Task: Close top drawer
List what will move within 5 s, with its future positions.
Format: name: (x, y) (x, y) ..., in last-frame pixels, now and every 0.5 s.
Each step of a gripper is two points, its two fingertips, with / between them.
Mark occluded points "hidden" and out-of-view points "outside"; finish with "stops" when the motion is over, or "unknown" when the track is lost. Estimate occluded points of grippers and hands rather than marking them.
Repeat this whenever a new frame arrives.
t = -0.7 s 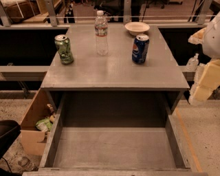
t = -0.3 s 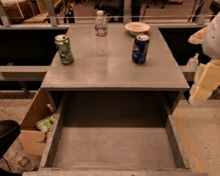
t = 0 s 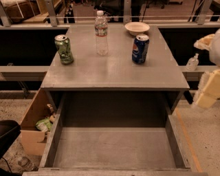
gray top drawer: (115, 134) (115, 134) (115, 134) (115, 134) (115, 134) (115, 134) (115, 134) (116, 131) (116, 124) (115, 117) (115, 110)
white gripper with yellow fingers: (194, 45)/(195, 108) outside outside outside outside outside outside outside outside (133, 160)/(133, 163) (128, 150)/(126, 152)

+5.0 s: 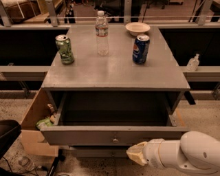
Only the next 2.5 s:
gray top drawer: (115, 110) (115, 106) (114, 103) (115, 100) (115, 97) (115, 94)
white gripper with yellow fingers: (128, 150)/(126, 152) (121, 140)/(120, 143) (114, 132)/(113, 134) (113, 128)/(113, 130) (114, 124)/(113, 127) (114, 122)/(114, 124)

